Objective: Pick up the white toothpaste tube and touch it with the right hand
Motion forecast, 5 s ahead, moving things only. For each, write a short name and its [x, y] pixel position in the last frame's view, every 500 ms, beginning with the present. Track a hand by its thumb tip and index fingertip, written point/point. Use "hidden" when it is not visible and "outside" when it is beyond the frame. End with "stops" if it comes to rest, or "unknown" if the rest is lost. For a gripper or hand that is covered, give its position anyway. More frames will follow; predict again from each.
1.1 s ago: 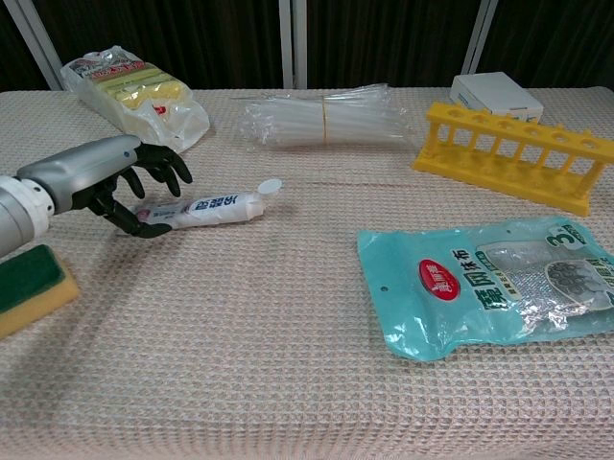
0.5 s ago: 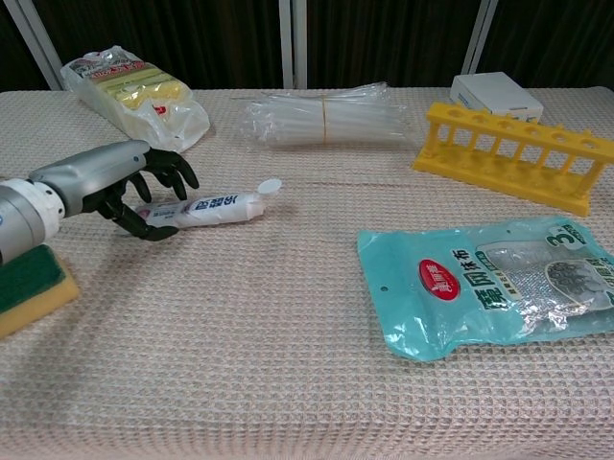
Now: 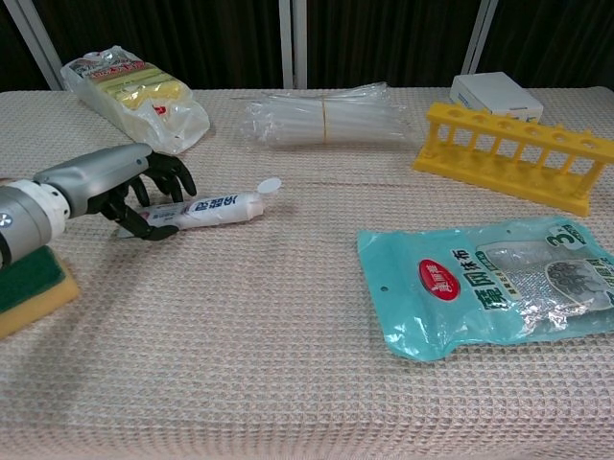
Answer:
white toothpaste tube: [196, 213] [195, 209] [198, 198] [218, 185] [246, 171] [286, 142] [304, 121] [306, 108] [311, 99] [306, 89] [300, 99]
left robot hand: [178, 228]/[194, 194] [181, 223]/[189, 196] [188, 210]/[188, 189] [206, 195]/[197, 178] [227, 185]/[219, 167] [267, 160]/[257, 140] [283, 141]/[273, 122] [283, 128]/[274, 109] [286, 123]/[276, 103] [280, 111]/[269, 95] [282, 114]/[268, 99]

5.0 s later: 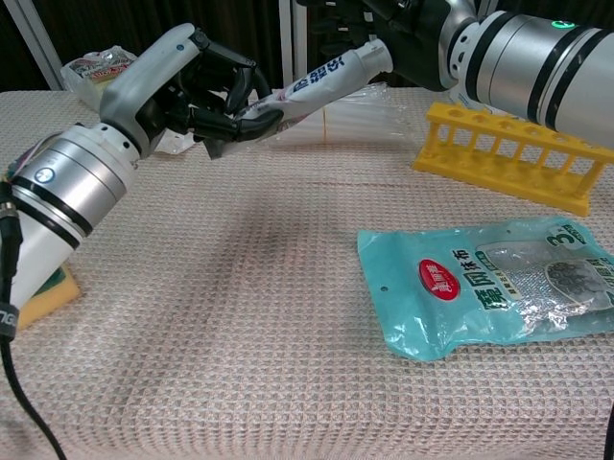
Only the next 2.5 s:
white toothpaste tube: [300, 99] [287, 83] [278, 79] [271, 80] [216, 127] [235, 200]
left robot hand: [282, 114]/[268, 99] [276, 92]/[259, 77] [279, 83]/[258, 67] [287, 82]/[261, 63] [233, 135]/[210, 112] [204, 202]/[235, 115]

